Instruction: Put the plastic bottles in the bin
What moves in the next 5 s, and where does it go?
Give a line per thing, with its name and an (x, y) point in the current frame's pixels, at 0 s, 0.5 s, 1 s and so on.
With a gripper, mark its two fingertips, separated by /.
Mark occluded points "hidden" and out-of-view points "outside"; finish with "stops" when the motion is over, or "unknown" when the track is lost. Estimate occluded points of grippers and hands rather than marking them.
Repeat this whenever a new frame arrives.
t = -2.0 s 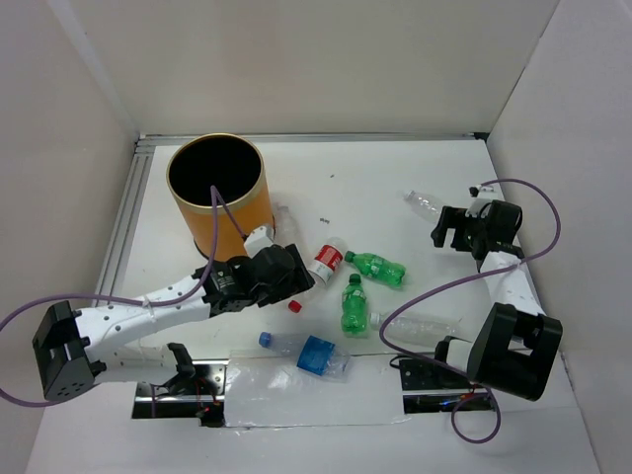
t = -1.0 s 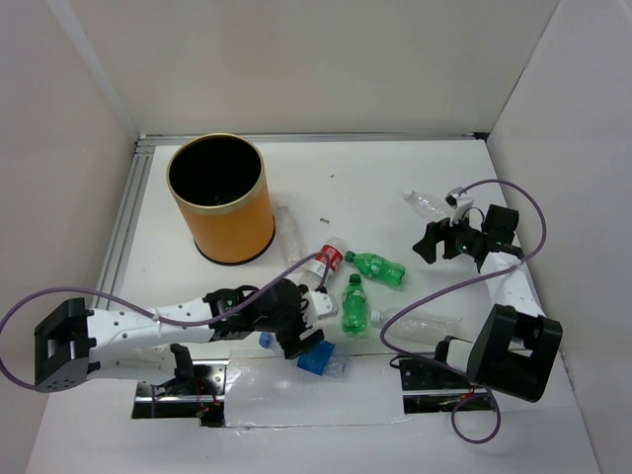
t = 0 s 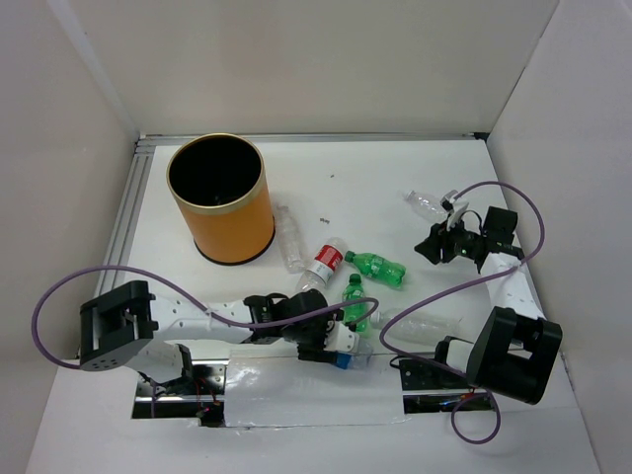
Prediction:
blue-label clear bottle: (331, 348) (314, 294) (296, 225) (265, 195) (223, 197) hidden hidden hidden hidden hidden hidden
green bottle: (377, 268) (377, 268) (377, 268) (377, 268) (377, 268) (378, 265) (362, 212) (299, 172) (214, 201) hidden hidden
robot's left gripper: (332, 329)/(328, 356) (325, 315)/(324, 338) (297, 248)/(306, 268) (241, 153)/(258, 164) (199, 146)/(232, 155) (235, 162)/(268, 185) (278, 292)/(301, 312) (276, 307)/(301, 323) (279, 302)/(306, 319) (312, 283)/(325, 290) (323, 276)/(327, 280)
robot's right gripper: (416, 247)/(425, 240) (414, 248)/(419, 244) (414, 248)/(419, 244) (414, 248)/(419, 244) (406, 259)/(425, 241) (373, 266)/(386, 244) (370, 261)/(378, 246) (266, 145)/(270, 119) (209, 180)/(216, 150) (360, 141)/(372, 131) (417, 206)/(439, 198)

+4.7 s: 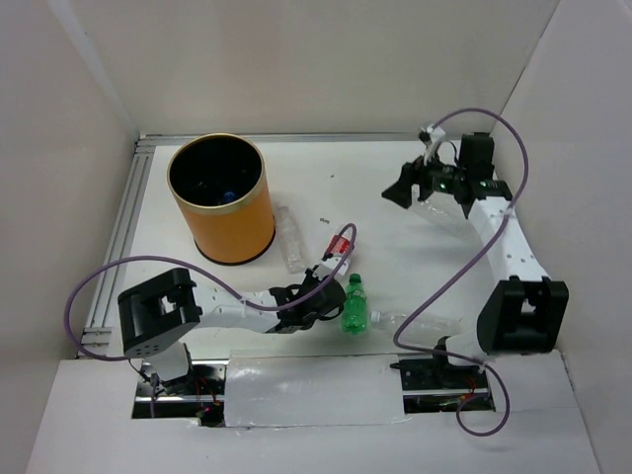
clear bottle: (438, 213) (438, 213) (438, 213) (438, 212) (425, 194) (343, 138) (223, 148) (209, 178) stops
clear bottle: (289, 237) (289, 237) (289, 237) (289, 237) (289, 237) (289, 237) (289, 237) (289, 237) (289, 237) (289, 237) (322, 195)
robot's left gripper: (318, 286)/(322, 288) (324, 220)/(330, 223) (202, 155)/(209, 153) (185, 174)/(223, 167) (257, 245)/(285, 253) (262, 297)/(291, 302) (264, 310)/(292, 315) (279, 289)/(314, 291) (277, 267)/(306, 259) (274, 256)/(301, 252) (306, 255)/(327, 259)
robot's right gripper: (383, 193)/(401, 178) (432, 208)/(450, 203) (436, 213)/(461, 205) (435, 210)/(457, 199) (424, 216)/(432, 207) (339, 157)/(342, 138) (220, 161)/(222, 141) (235, 139)/(248, 111) (410, 160)/(424, 155) (421, 196)/(435, 190) (417, 219)/(424, 216)

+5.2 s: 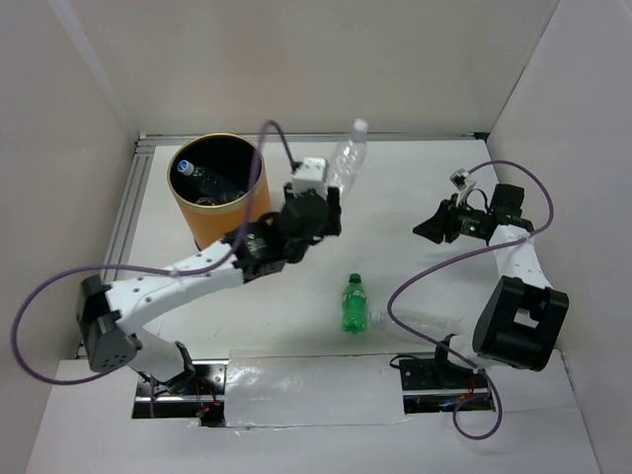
clear bottle: (345, 166) (230, 120) (227, 153) (233, 165) stops
clear bottle: (418, 326) (418, 326) (418, 326) (418, 326) (418, 326) (418, 326) (418, 325) (415, 312) (358, 187) (251, 146) (225, 160)
robot's left gripper: (314, 205)/(338, 208) (211, 175)/(234, 168) (205, 186)/(239, 176) (213, 187)/(249, 183) (296, 279)/(328, 289) (318, 287)/(348, 293) (319, 292)/(349, 298) (280, 291)/(309, 298) (273, 311)/(298, 315) (275, 315)/(302, 319) (286, 308)/(314, 316)
robot's right gripper: (414, 229)/(420, 225) (411, 235)/(421, 227) (391, 251)/(404, 234) (361, 268)/(372, 255) (382, 279)/(390, 258) (403, 323)/(402, 296) (403, 332)/(402, 305) (400, 330)/(400, 311) (357, 192)/(363, 169) (233, 153)/(240, 124) (209, 160)/(219, 132)

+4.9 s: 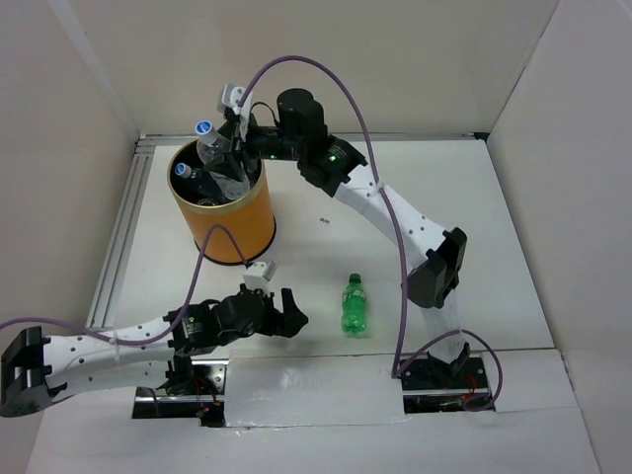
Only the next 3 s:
clear bottle: (236, 167) (227, 169) (222, 170) (221, 171) hidden hidden hidden
clear bottle: (223, 162) (229, 154) (231, 151) (230, 151) stops
green bottle: (354, 306) (354, 306) (351, 307) (345, 287) (289, 231) (228, 184) (227, 184)
robot's left gripper: (280, 312)/(307, 318) (321, 288)/(350, 299) (350, 284)/(381, 294) (335, 301)/(357, 309) (236, 169)/(262, 158) (191, 175)/(222, 156) (195, 164)/(231, 152)
robot's right gripper: (204, 165)/(211, 138) (236, 145)/(252, 116) (439, 161)/(457, 160) (438, 209)/(441, 209) (409, 238)/(430, 229) (401, 240)/(421, 229) (404, 240)/(428, 230)

